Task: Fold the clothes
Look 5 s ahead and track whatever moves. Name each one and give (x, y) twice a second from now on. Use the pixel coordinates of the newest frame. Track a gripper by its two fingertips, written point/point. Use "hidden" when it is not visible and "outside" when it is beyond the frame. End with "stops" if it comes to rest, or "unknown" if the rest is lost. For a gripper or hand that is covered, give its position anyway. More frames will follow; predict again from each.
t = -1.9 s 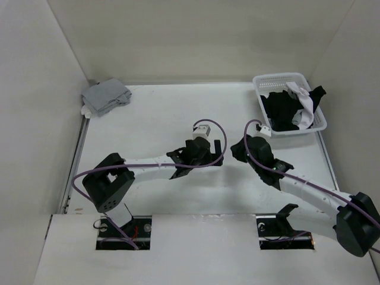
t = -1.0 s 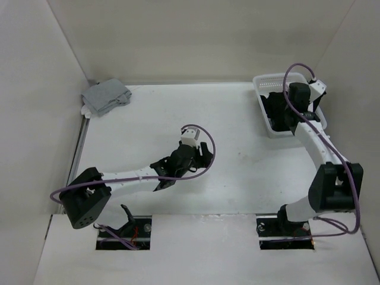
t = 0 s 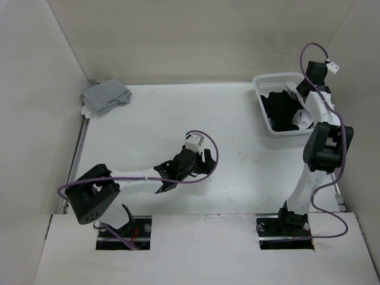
white tank top: (302, 107) (296, 95) (256, 124) (213, 152) (177, 166) (177, 163) (178, 161) (187, 152) (192, 145) stops
robot's left gripper: (202, 158)/(215, 162) (195, 148)/(208, 150) (158, 134)/(170, 129) (150, 134)/(162, 129) (148, 143)/(159, 138) (145, 151)/(150, 148) (143, 169)/(152, 164) (146, 168)/(154, 164) (165, 175)/(172, 174) (172, 175)/(176, 174) (168, 168)/(170, 168)
robot's right gripper: (307, 90)/(307, 90) (307, 56)/(307, 56) (281, 49)/(281, 49) (242, 63)/(242, 63) (189, 80)/(196, 81) (183, 148)/(188, 147) (191, 157)/(197, 155) (210, 130)/(212, 130) (216, 139)/(220, 140) (212, 142)/(217, 142) (219, 164)/(224, 164)

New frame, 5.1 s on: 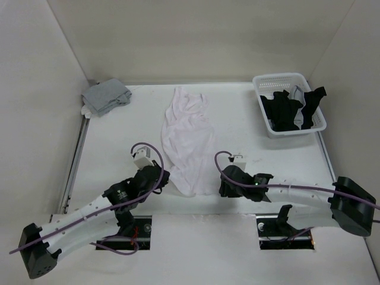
white tank top: (190, 144) (190, 144) (192, 141) (203, 131) (196, 131) (196, 66) (196, 105) (193, 148) (195, 154) (194, 145) (195, 140)
robot's left gripper: (167, 173)/(169, 172) (166, 173)/(168, 173) (162, 160)/(164, 160) (111, 97)/(113, 96) (136, 76)/(138, 75) (132, 41)/(134, 40) (130, 52)/(132, 51) (146, 150)/(148, 150) (135, 164)/(136, 164) (151, 120)/(152, 119) (162, 94)/(165, 93)
robot's right gripper: (220, 190)/(227, 190) (218, 188)/(224, 188) (228, 182)/(228, 182) (287, 102)/(287, 102) (243, 66)/(243, 66) (233, 29)/(233, 29) (247, 60)/(247, 60) (225, 188)/(225, 188) (227, 213)/(227, 213) (236, 151)/(236, 151) (236, 124)/(236, 124)

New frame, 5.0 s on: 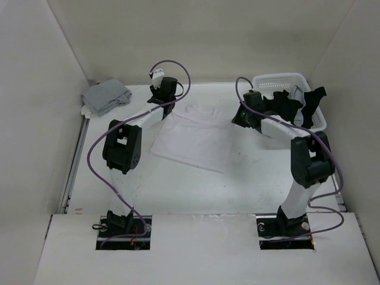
white tank top: (195, 140) (195, 140) (195, 140) (194, 140) (193, 140) (191, 141) (190, 142) (181, 158) (175, 173) (190, 177) (189, 154)
robot's left gripper: (161, 97)/(167, 95) (147, 136)/(155, 132) (146, 154)/(154, 148) (151, 151)/(152, 149) (149, 150)/(150, 149) (149, 154)/(150, 153) (149, 153)/(150, 152) (146, 144)/(147, 143) (109, 131)/(110, 130) (145, 143)/(146, 143) (150, 117)/(151, 116)
robot's right gripper: (233, 121)/(233, 121) (232, 136)/(233, 136) (224, 166)/(229, 167) (222, 168)/(229, 170) (219, 166)/(223, 167) (215, 168)/(221, 169) (219, 172)/(221, 172) (225, 170)/(225, 170) (237, 177)/(237, 177) (241, 158)/(241, 158) (229, 124)/(229, 124)

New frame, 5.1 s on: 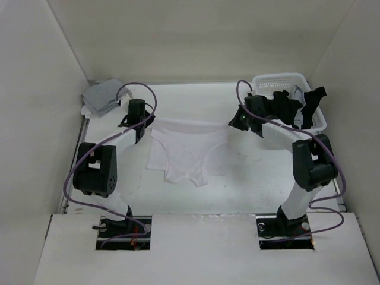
white tank top: (188, 150) (187, 151) (188, 156) (190, 160) (193, 160) (193, 160) (191, 162) stops
robot's left gripper: (150, 117)/(151, 116) (147, 134)/(148, 133) (142, 150)/(143, 149) (138, 164)/(143, 159) (168, 155)/(174, 153) (165, 145)/(170, 143) (158, 143)/(163, 140) (149, 140)/(153, 137) (177, 151)/(181, 149) (190, 153)/(192, 153) (161, 162)/(164, 161)
robot's right gripper: (229, 124)/(229, 124) (227, 142)/(227, 142) (229, 168)/(229, 168) (227, 167)/(235, 169) (219, 154)/(225, 157) (224, 162)/(224, 162) (214, 152)/(214, 152) (177, 150)/(184, 151) (191, 141)/(191, 141) (206, 149)/(206, 149) (188, 144)/(188, 144)

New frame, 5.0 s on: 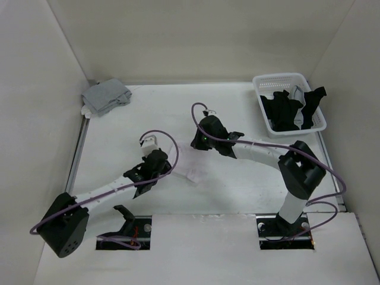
white tank top: (189, 163) (189, 163) (189, 161) (188, 161) (191, 157) (197, 145) (175, 109) (124, 95) (119, 94) stops
robot's left gripper: (164, 162)/(167, 161) (165, 159)/(168, 158) (172, 159)/(175, 158) (160, 158)/(172, 152) (172, 168)/(182, 162) (183, 140)/(185, 140) (157, 89)/(158, 89) (97, 115)/(102, 99) (173, 112)/(175, 111) (210, 177)/(215, 178) (215, 183)/(220, 184)
robot's right gripper: (191, 144)/(191, 144) (180, 145)/(180, 145) (177, 142)/(177, 142) (175, 134)/(182, 135) (195, 138)/(203, 138) (208, 160)/(216, 160) (216, 159)/(224, 160) (211, 163)/(219, 163) (221, 136)/(221, 136) (282, 96)/(289, 101) (281, 113)/(285, 116)

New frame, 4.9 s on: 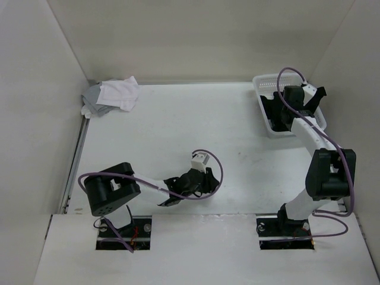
black tank top: (282, 110) (282, 110) (280, 106) (230, 142) (196, 175) (194, 172) (192, 169) stops
robot's left gripper: (214, 180)/(219, 182) (215, 181)/(220, 182) (202, 154)/(208, 154) (162, 136)/(168, 132) (144, 137)/(150, 132) (175, 144)/(184, 142) (199, 122)/(205, 121) (194, 129)/(197, 127) (199, 129)/(203, 127) (197, 131)/(200, 129) (198, 128)/(199, 127)
robot's right gripper: (281, 109)/(289, 114) (285, 115)/(285, 115) (289, 84)/(289, 84) (257, 74)/(257, 74) (199, 106)/(199, 106) (207, 127)/(207, 127) (219, 166)/(223, 167) (218, 163)/(223, 163) (217, 164)/(221, 164) (217, 163)/(222, 164) (218, 169)/(223, 171)

